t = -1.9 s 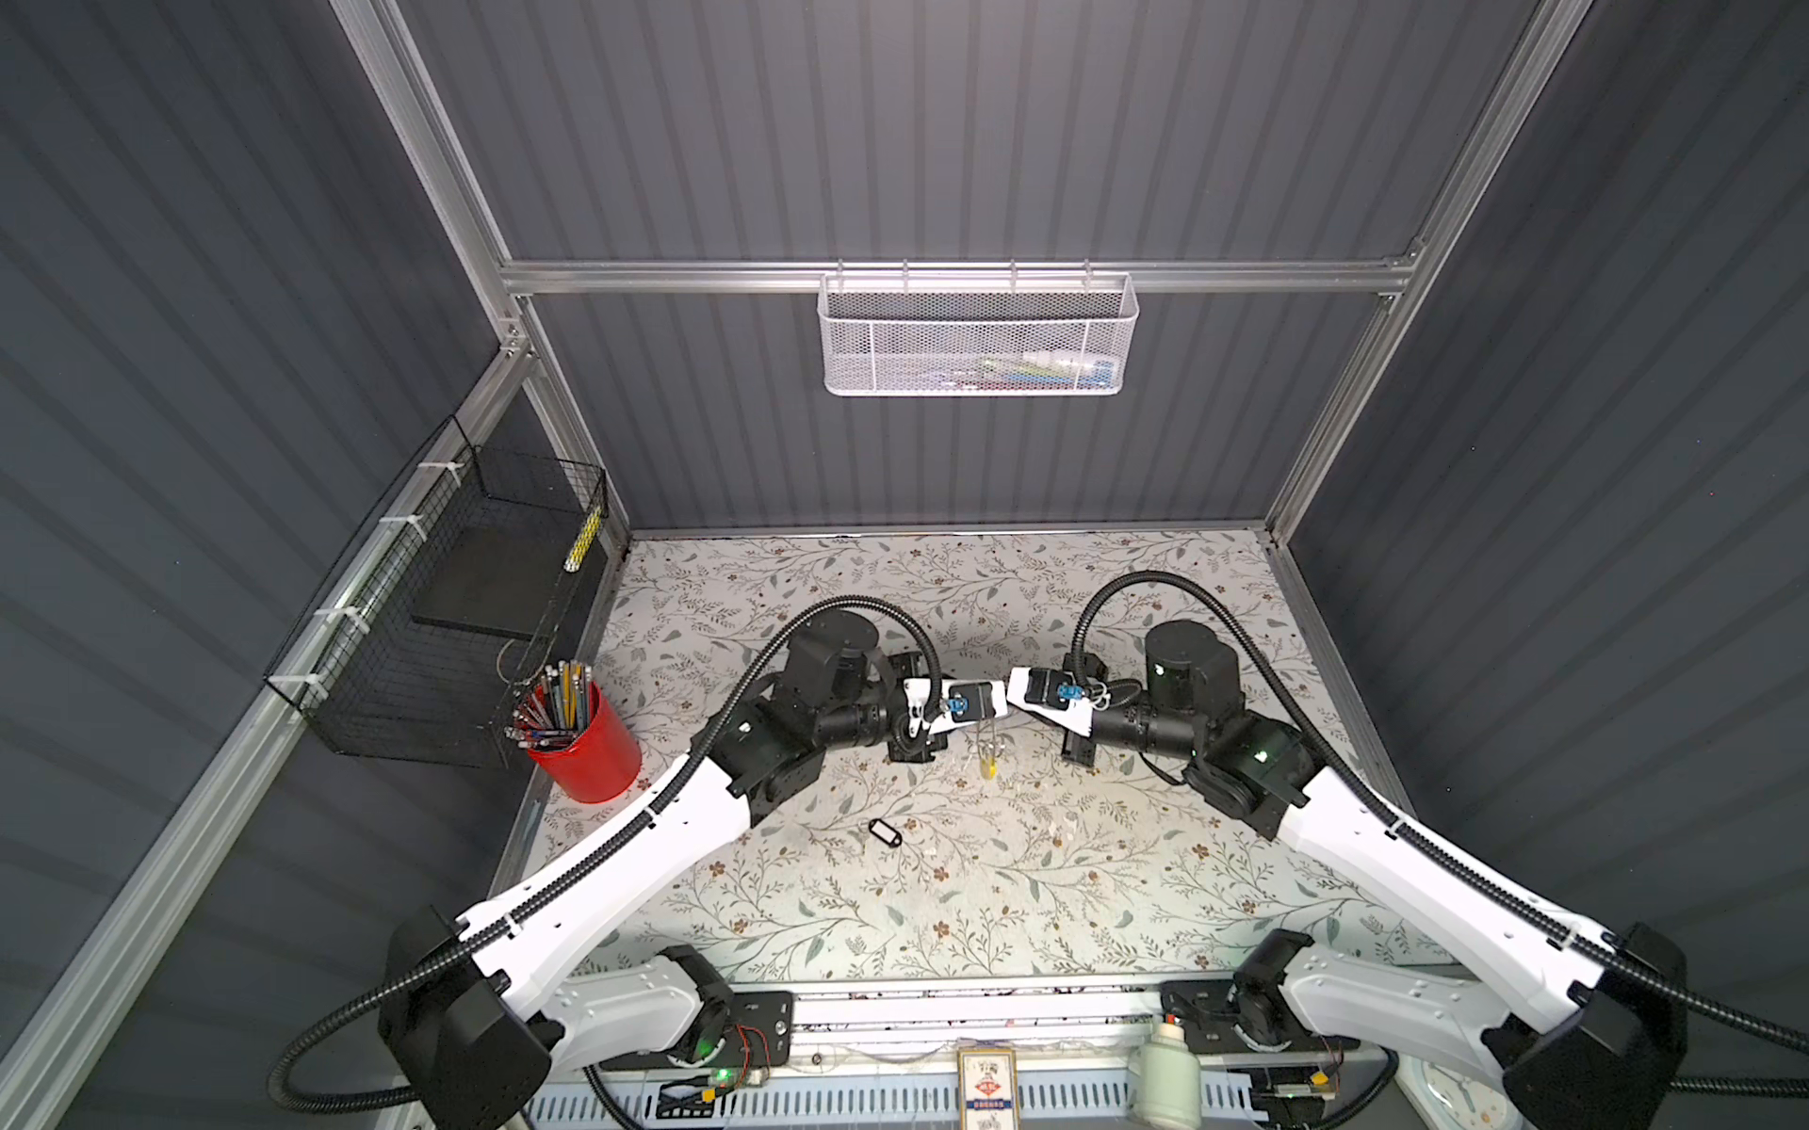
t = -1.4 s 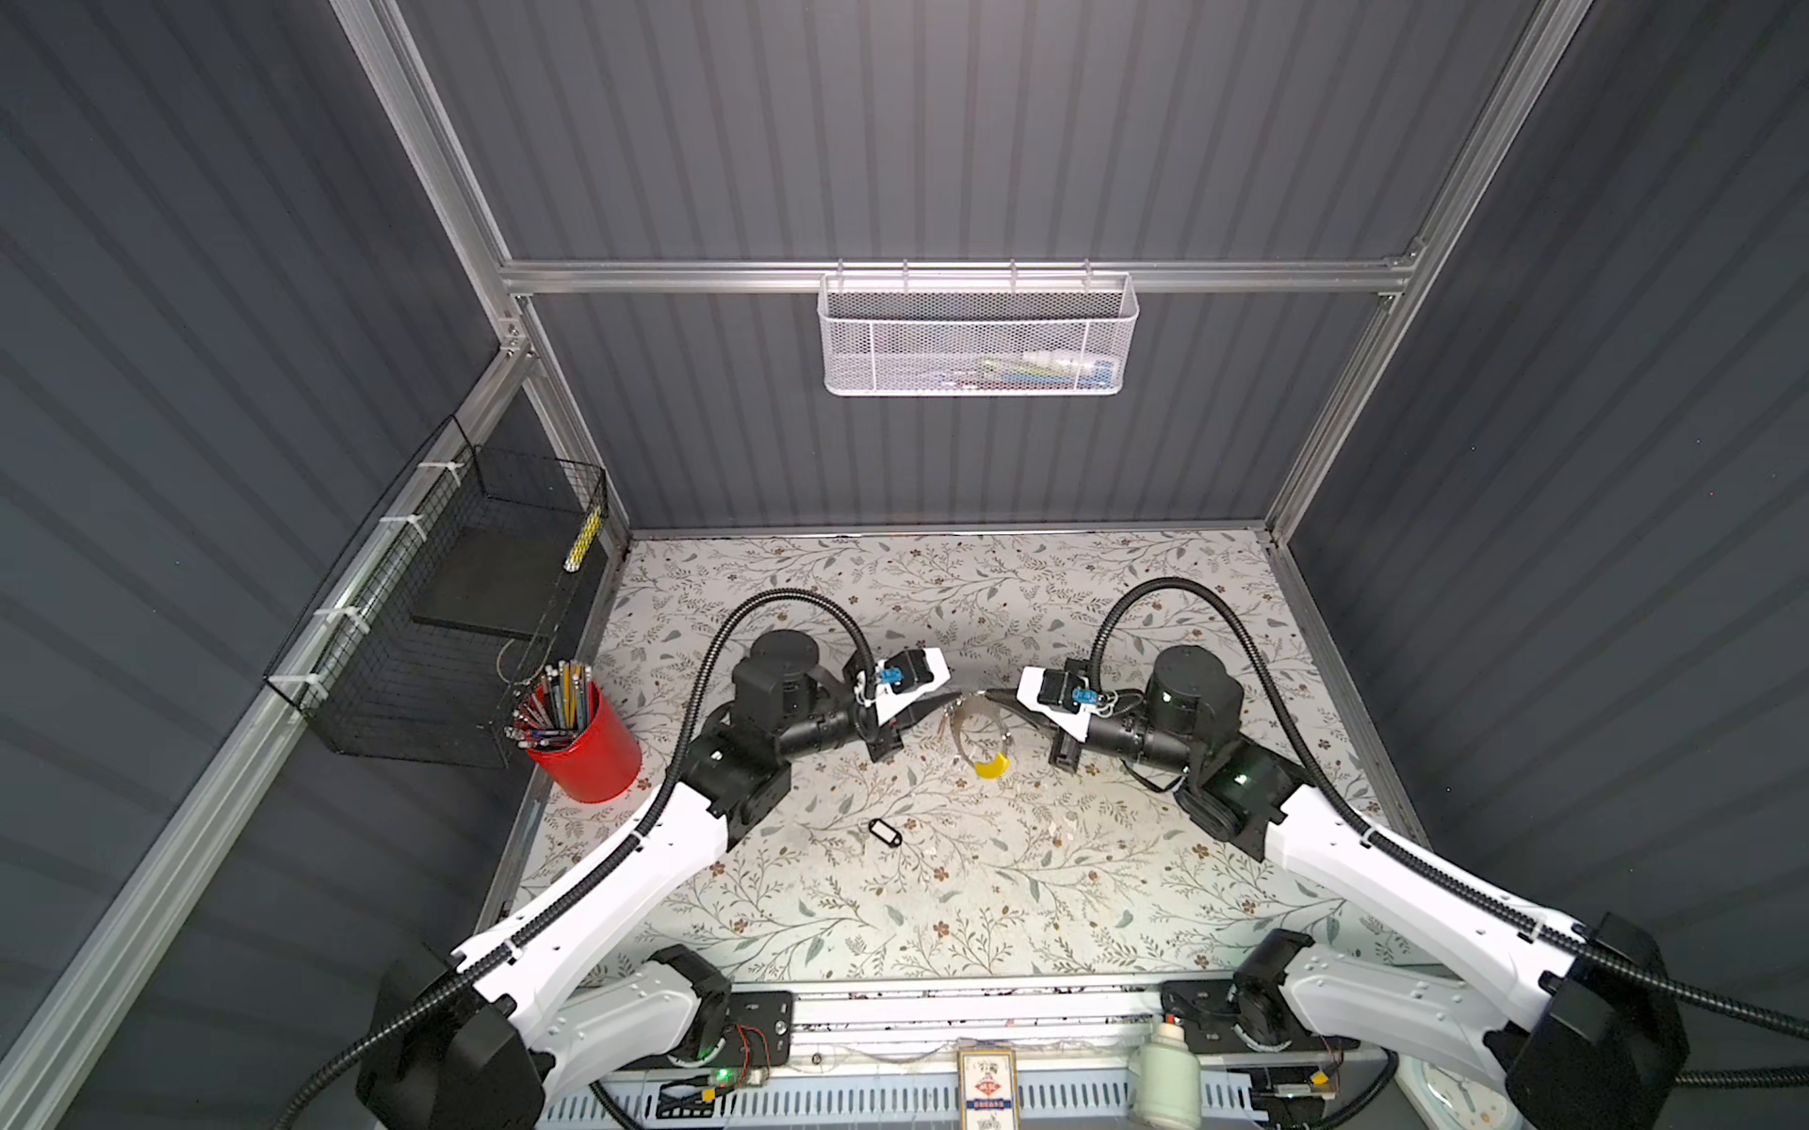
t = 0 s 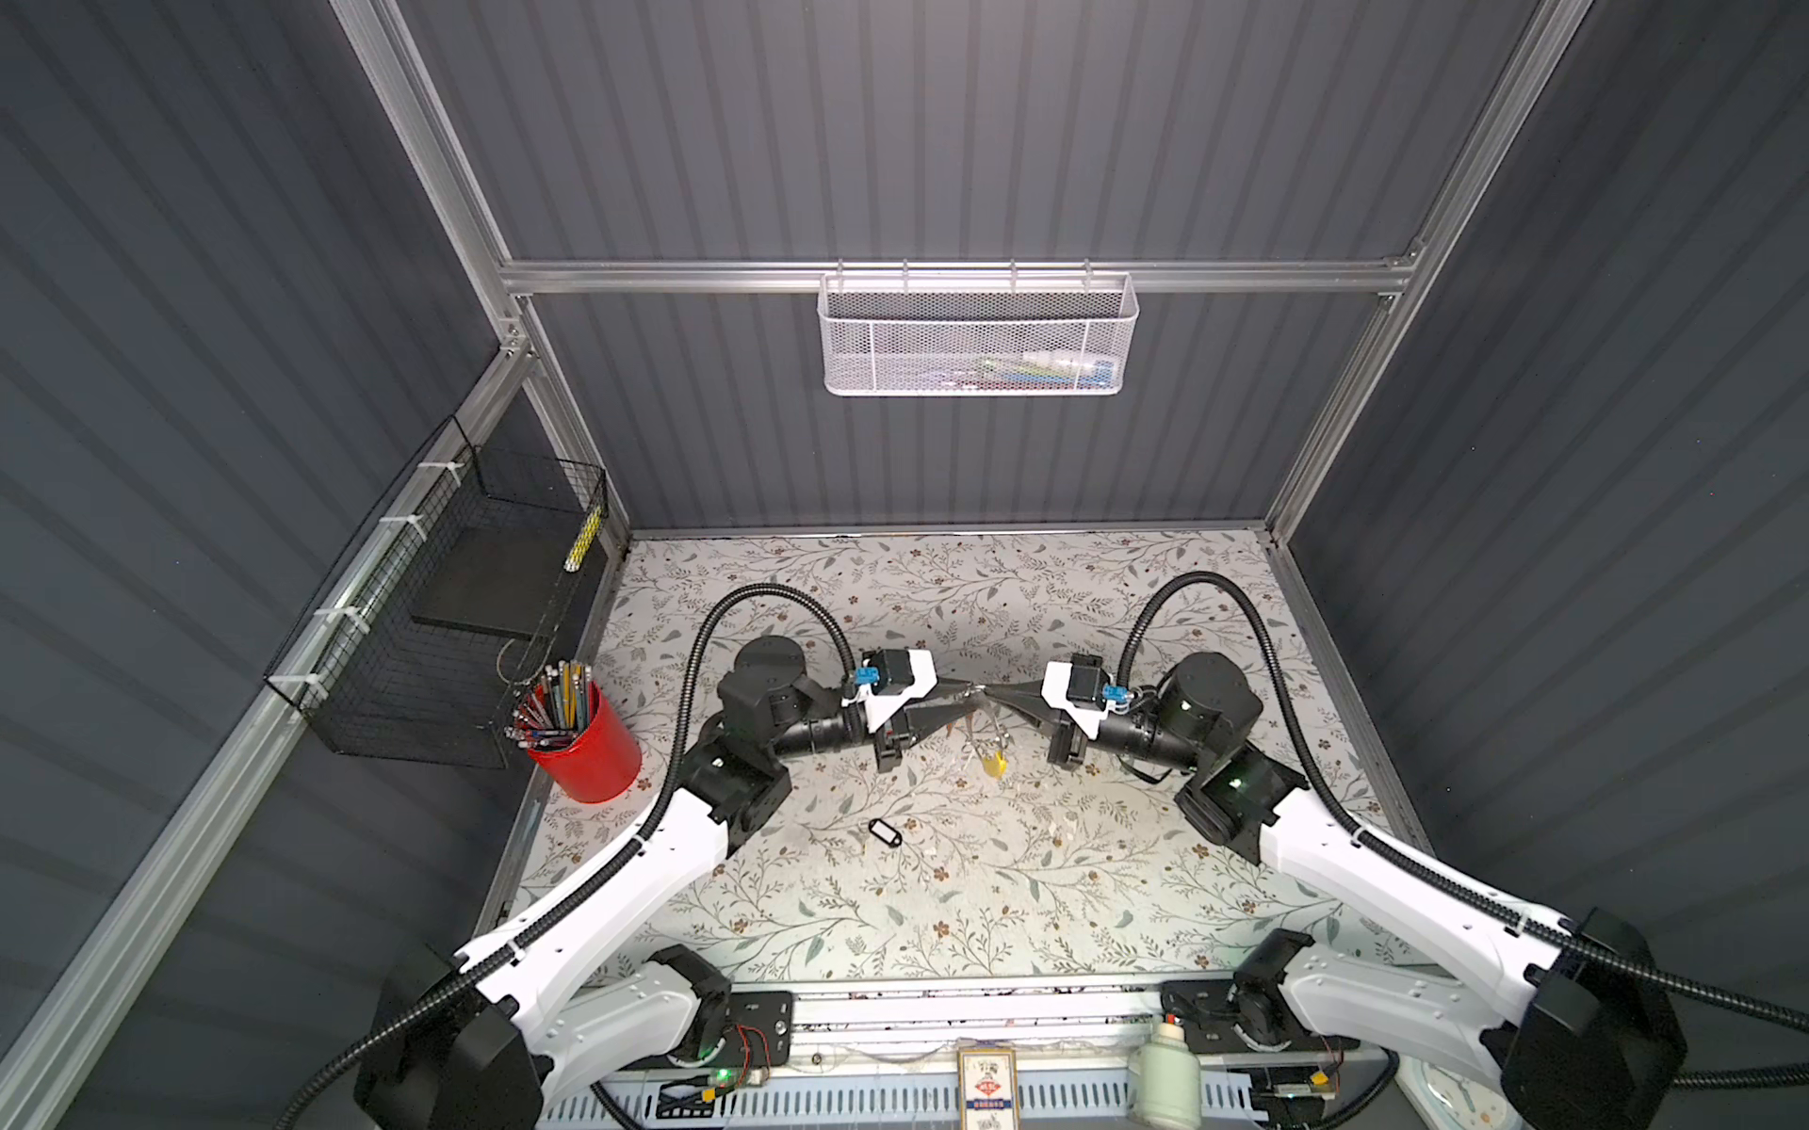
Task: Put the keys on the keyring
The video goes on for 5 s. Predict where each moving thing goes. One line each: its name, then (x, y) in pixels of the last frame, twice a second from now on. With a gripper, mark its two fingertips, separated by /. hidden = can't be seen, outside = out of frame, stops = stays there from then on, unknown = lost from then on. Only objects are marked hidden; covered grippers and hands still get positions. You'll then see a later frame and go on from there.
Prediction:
robot's left gripper: (969, 685)/(974, 703) (971, 682)/(975, 695) (974, 684)/(974, 684) (989, 698)/(989, 699) (984, 694)/(984, 695) (987, 689)/(987, 689) (988, 699)/(988, 699) (993, 706)/(993, 707) stops
robot's right gripper: (985, 690)/(985, 690) (985, 695)/(985, 694) (991, 699)/(997, 678) (1014, 697)/(1022, 675) (1007, 710)/(1013, 688) (999, 695)/(1005, 676) (1002, 702)/(1010, 680) (1008, 716)/(1015, 694) (1007, 713)/(1010, 700) stops

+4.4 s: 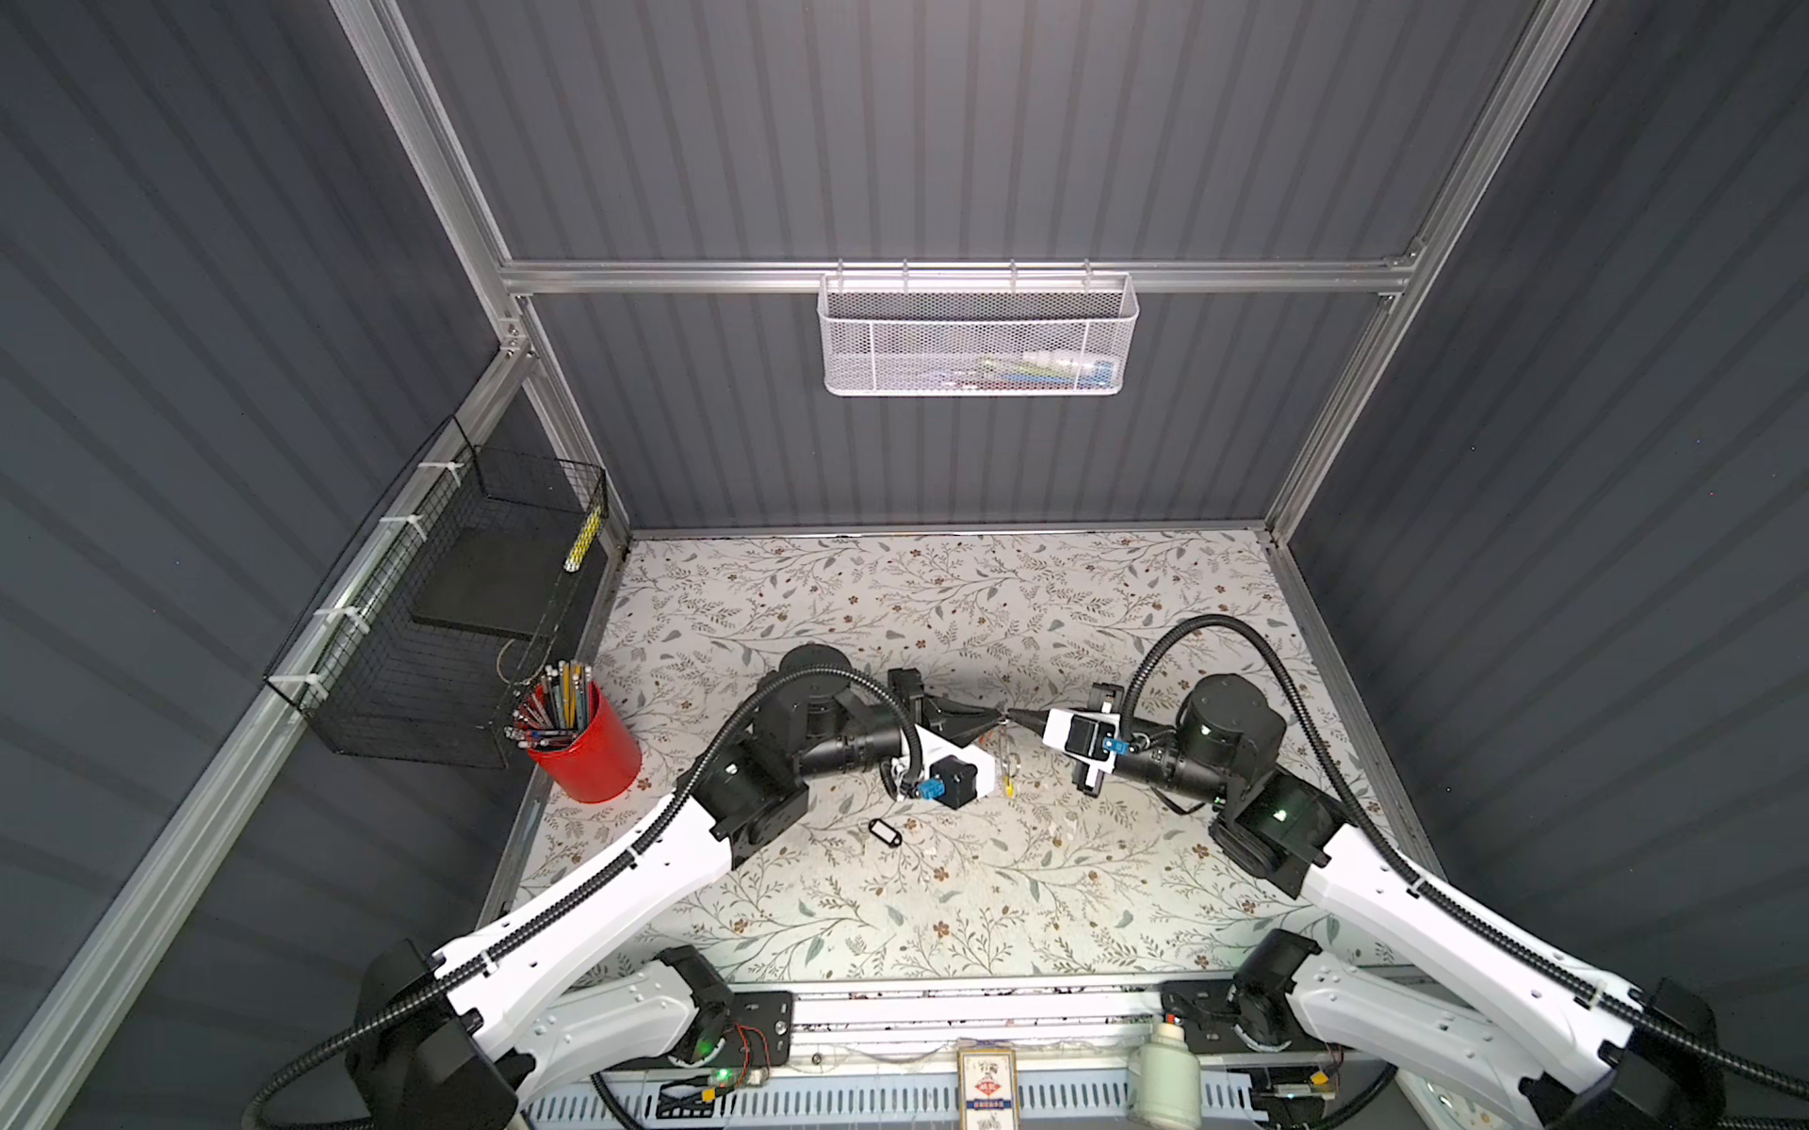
robot's left gripper: (999, 716)/(999, 716) (1000, 715)/(1000, 716) (1001, 719)/(1001, 720) (996, 701)/(996, 721) (981, 694)/(982, 714) (981, 697)/(983, 712) (979, 698)/(981, 706) (989, 697)/(991, 704) (992, 689)/(995, 697) (986, 674)/(991, 692) (986, 674)/(991, 700)

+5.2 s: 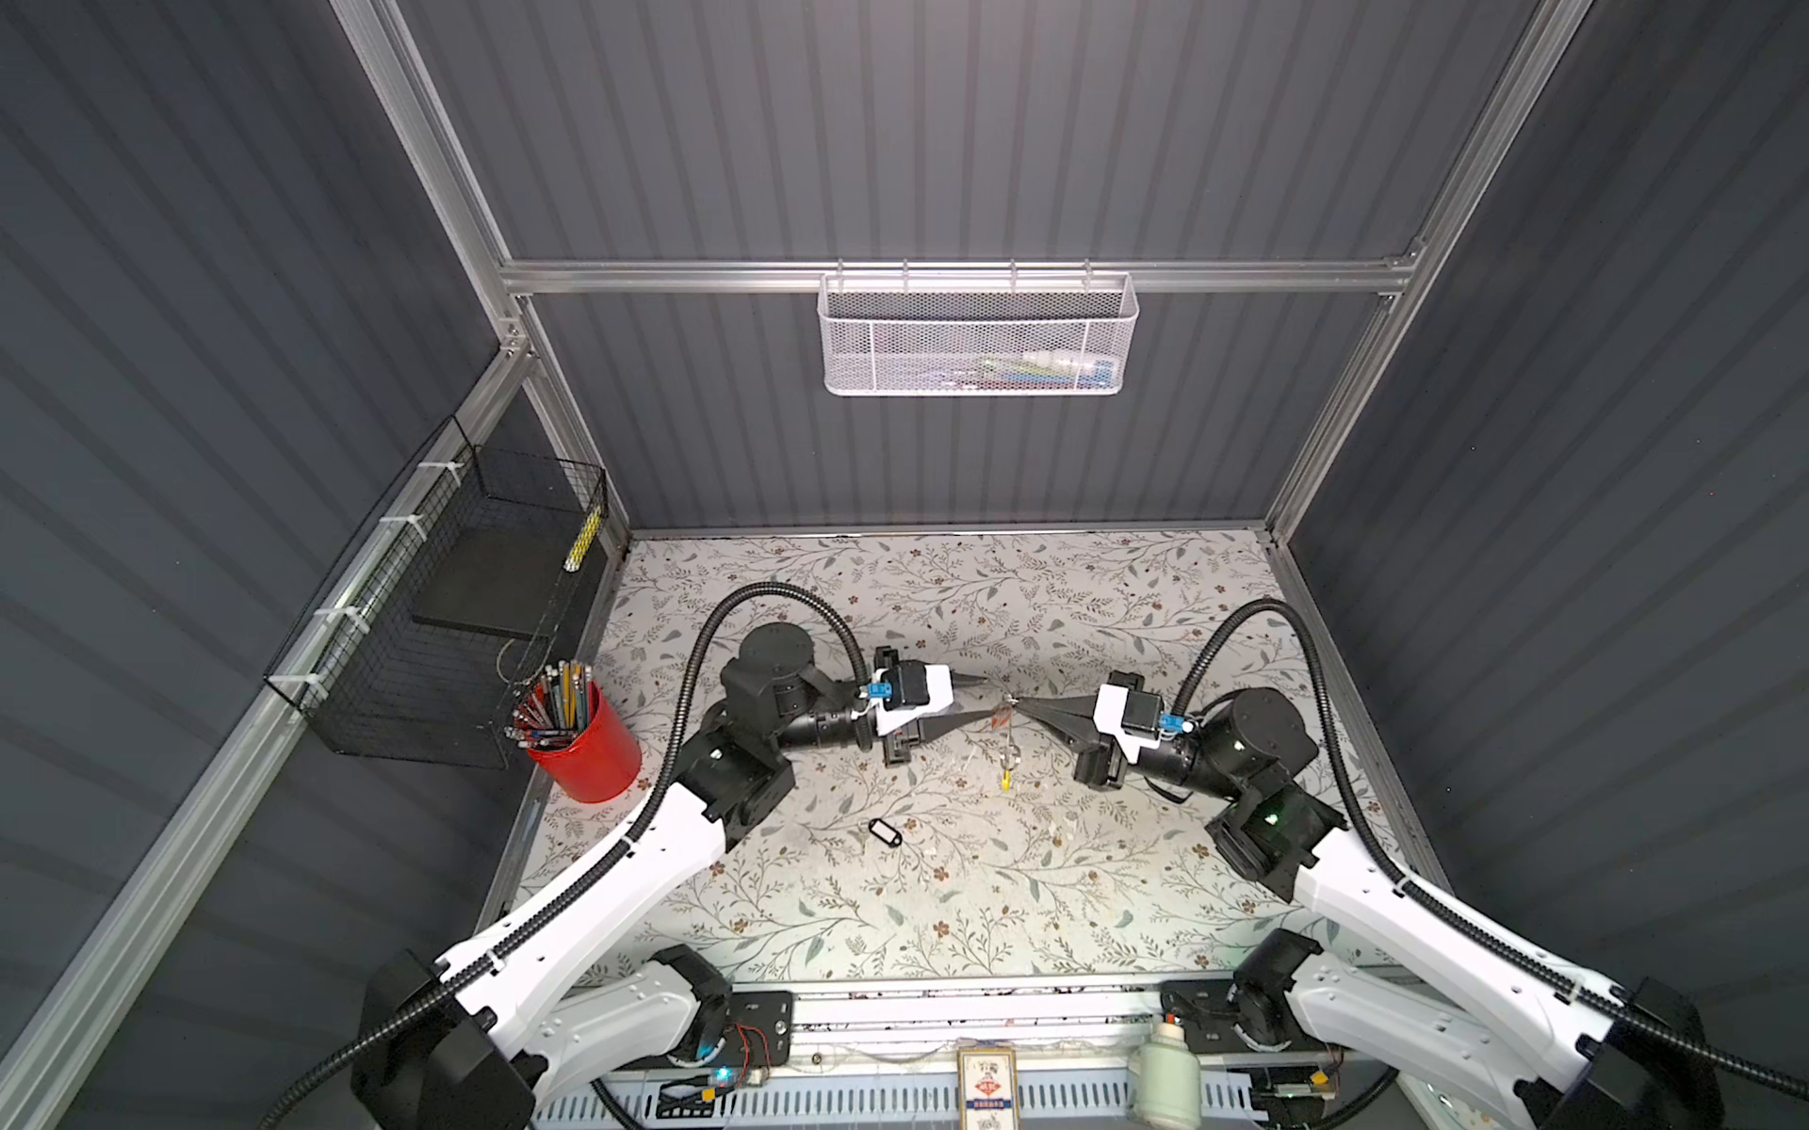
key with red tag: (1001, 720) (996, 729) (997, 728) (999, 721) (1008, 731) hidden hidden hidden hidden (1014, 730) (1026, 754)
robot's left gripper: (987, 682)/(992, 709) (998, 691)/(1000, 710) (1004, 701)/(1004, 702) (1001, 689)/(1001, 689) (1005, 707)/(1005, 707) (1007, 705)/(1007, 706) (1008, 708)/(1008, 708) (1008, 705)/(1008, 709) (987, 678)/(988, 715) (928, 669)/(944, 701) (871, 748)/(897, 755)
robot's right gripper: (1016, 702)/(1016, 701) (1013, 705)/(1013, 704) (1011, 706)/(1011, 705) (1027, 704)/(1037, 677) (1029, 711)/(1037, 687) (1019, 723)/(1024, 702) (1020, 708)/(1025, 691) (1020, 706)/(1020, 705) (1022, 713)/(1022, 712) (1025, 715)/(1025, 714) (1038, 740)/(1038, 740)

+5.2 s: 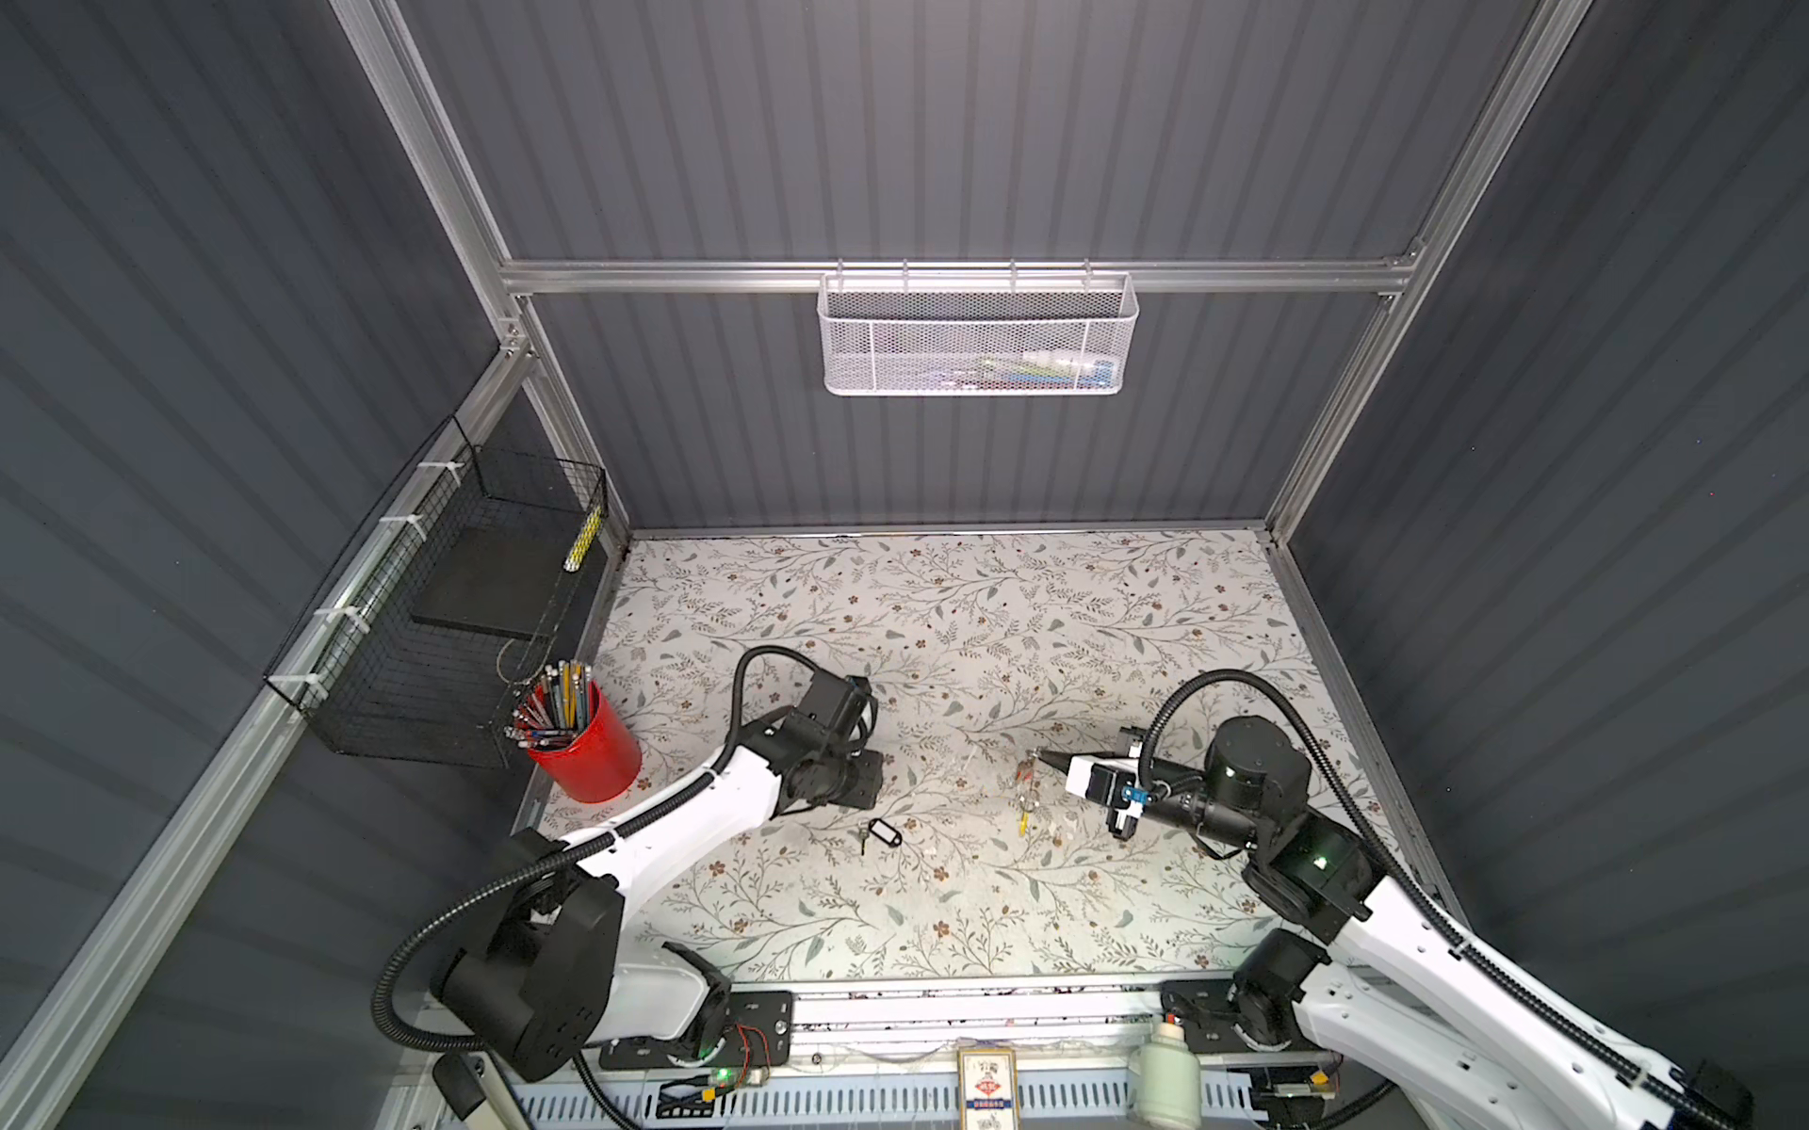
metal keyring with yellow tag: (1029, 791) (1034, 806) (1032, 814) (1032, 814) (1037, 816) (1037, 816) (1030, 807) (1018, 772) (1016, 734) (1019, 720) (1022, 737)
key with red tag: (1023, 771) (1028, 783) (1029, 788) (1026, 788) (1029, 791) (1029, 791) (1024, 781) (1019, 749) (1023, 718) (1025, 710) (1025, 727)
key with black tag: (882, 833) (882, 833) (882, 833) (882, 833) (882, 833) (882, 828) (896, 783) (937, 717) (979, 712) (1007, 717) (1001, 720)
robot's left gripper: (853, 779)/(879, 784) (857, 810)/(878, 813) (860, 816)/(879, 818) (856, 821)/(874, 823) (857, 826)/(870, 828) (861, 827)/(866, 828) (876, 795)/(876, 795) (929, 678)/(930, 678) (971, 699)/(971, 699) (1006, 710)/(1006, 710) (995, 707)/(996, 708)
robot's right gripper: (1042, 753)/(1043, 753) (1044, 772)/(1045, 772) (1049, 777)/(1049, 776) (1048, 778)/(1048, 777) (1048, 780)/(1048, 779) (1048, 781)/(1048, 780) (1046, 775)/(1046, 774) (1031, 738)/(1031, 737) (1039, 689)/(1039, 689) (1037, 684)/(1037, 684) (1045, 698)/(1045, 697)

